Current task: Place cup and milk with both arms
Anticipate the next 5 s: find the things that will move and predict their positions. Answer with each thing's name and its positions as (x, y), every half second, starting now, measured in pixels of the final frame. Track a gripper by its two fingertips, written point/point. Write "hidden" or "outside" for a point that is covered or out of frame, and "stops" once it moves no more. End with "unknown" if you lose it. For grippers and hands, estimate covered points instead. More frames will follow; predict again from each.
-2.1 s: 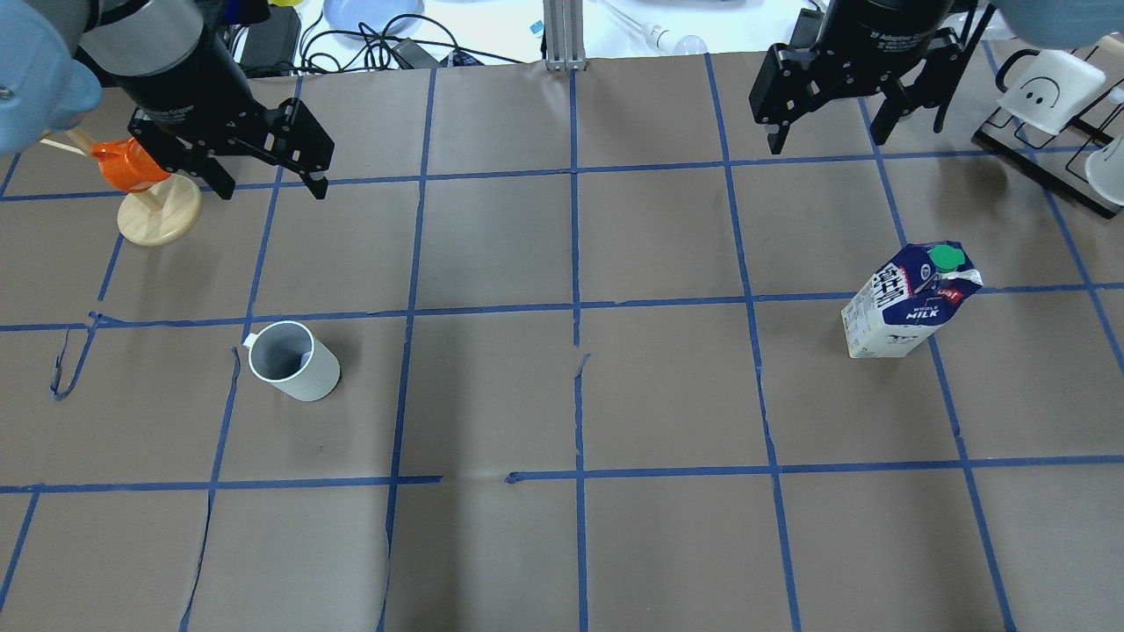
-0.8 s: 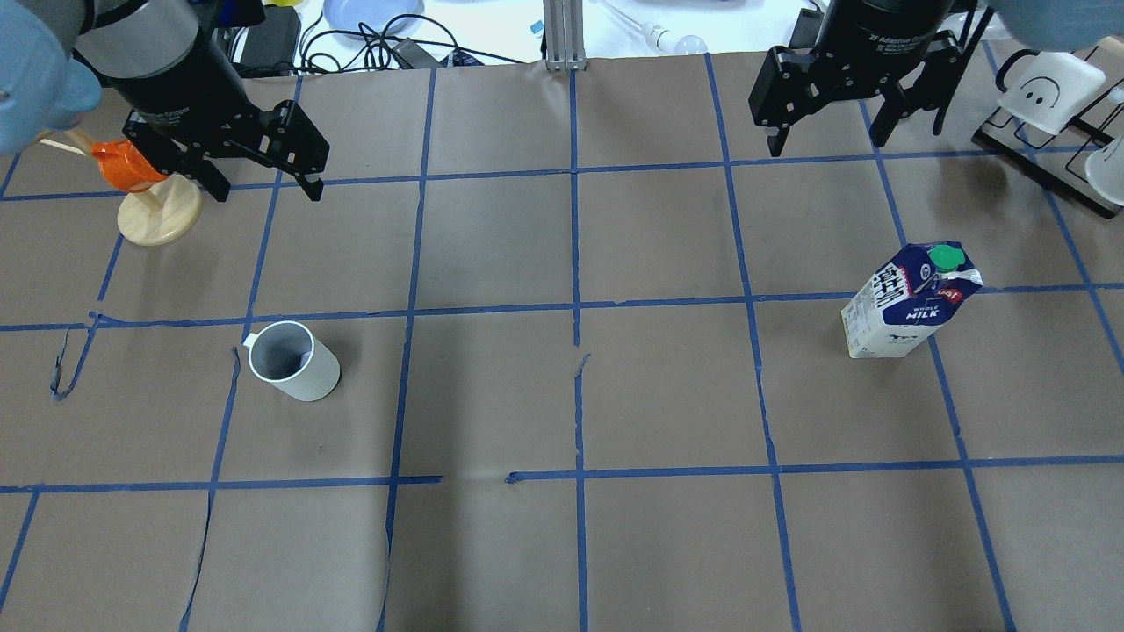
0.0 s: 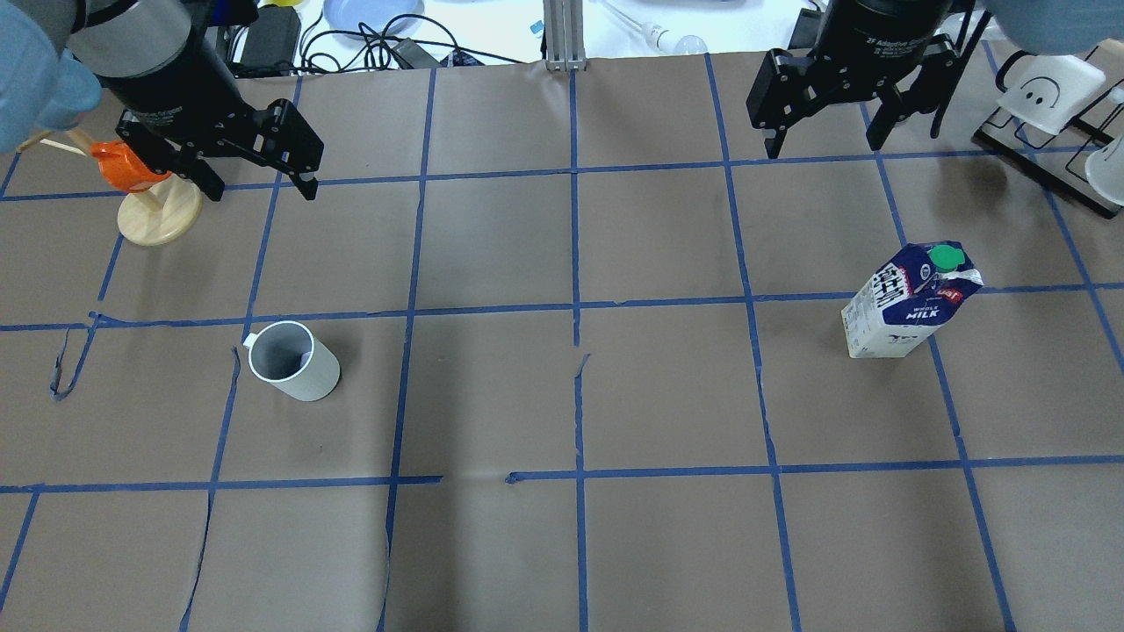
white mug: (293, 362) (293, 362) (293, 362) (293, 362) (293, 362) (293, 362) (293, 362) (291, 349) (301, 290) (358, 226) (437, 203)
robot's left gripper: (224, 195)/(310, 193) (197, 234)/(277, 224) (173, 297)/(248, 276) (187, 344)/(257, 318) (208, 362)/(275, 336) (221, 383)/(286, 356) (226, 379)/(286, 353) (258, 367)/(266, 364) (259, 303)/(262, 301) (321, 238)/(325, 236) (423, 215)/(427, 213)
robot's right gripper: (774, 151)/(867, 144) (773, 152)/(866, 146) (774, 152)/(868, 145) (776, 152)/(869, 144) (777, 145)/(871, 138) (800, 148)/(891, 143) (881, 197)/(965, 191) (907, 253)/(984, 249) (903, 267)/(972, 263) (919, 276)/(955, 274) (919, 248)/(951, 245)

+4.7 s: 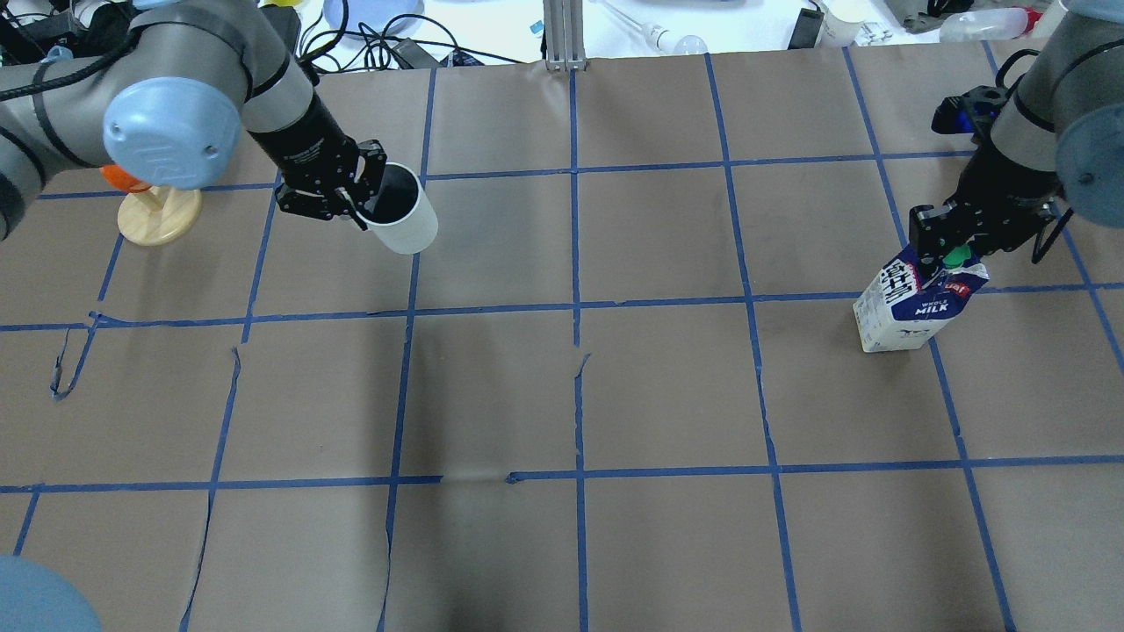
white mug: (397, 209) (469, 203) (557, 222) (561, 228) (565, 234) stops
blue and white milk carton: (917, 298) (897, 272) (797, 231) (738, 214) (678, 197) (633, 207) (624, 217) (632, 213) stops
robot's left gripper: (360, 226)/(364, 224) (463, 217)/(466, 215) (531, 235)/(534, 234) (538, 248)/(555, 238) (476, 235)/(531, 212) (377, 210)/(444, 192) (328, 190)/(402, 172) (265, 185)/(346, 170) (225, 205)/(313, 195) (220, 219)/(310, 208) (218, 226)/(309, 214)
robot's right gripper: (923, 270)/(954, 268) (898, 231)/(930, 228) (789, 194)/(821, 193) (731, 162)/(762, 162) (676, 156)/(705, 156) (617, 180)/(645, 179) (621, 193)/(647, 191) (623, 190)/(652, 188) (626, 145)/(698, 142) (732, 81)/(819, 85) (789, 109)/(886, 109)

